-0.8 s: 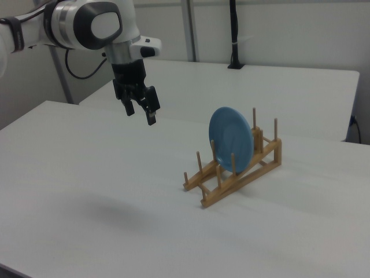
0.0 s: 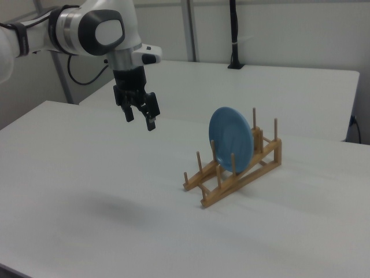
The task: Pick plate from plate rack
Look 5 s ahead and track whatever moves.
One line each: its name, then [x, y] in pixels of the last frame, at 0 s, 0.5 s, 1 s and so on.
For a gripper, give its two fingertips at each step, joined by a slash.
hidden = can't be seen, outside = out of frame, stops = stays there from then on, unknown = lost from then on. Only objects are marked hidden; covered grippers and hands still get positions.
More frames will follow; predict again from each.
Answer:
blue plate: [231, 140] [231, 140] [231, 140] [231, 140] [231, 140] [231, 140] [231, 140] [231, 139] [231, 138] [221, 126] [202, 105]
gripper: [151, 128]/[131, 120] [154, 129]/[133, 121] [166, 118]/[144, 111] [196, 98]/[171, 98] [229, 95]/[205, 102] [240, 105]/[220, 116] [244, 111]/[231, 121] [244, 110]/[235, 117] [241, 112]/[239, 114] [245, 105]/[243, 107] [241, 70]/[240, 72]

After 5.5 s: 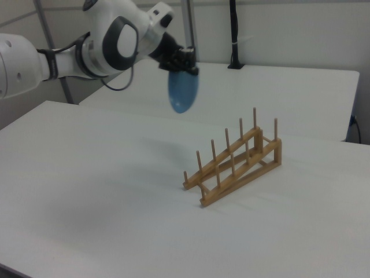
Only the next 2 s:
blue plate: [183, 84] [132, 133] [102, 168] [101, 180] [100, 191]
gripper: [195, 72]/[193, 72] [139, 125]/[138, 125] [121, 178]/[119, 177] [127, 195]/[120, 192] [141, 170]/[121, 165]

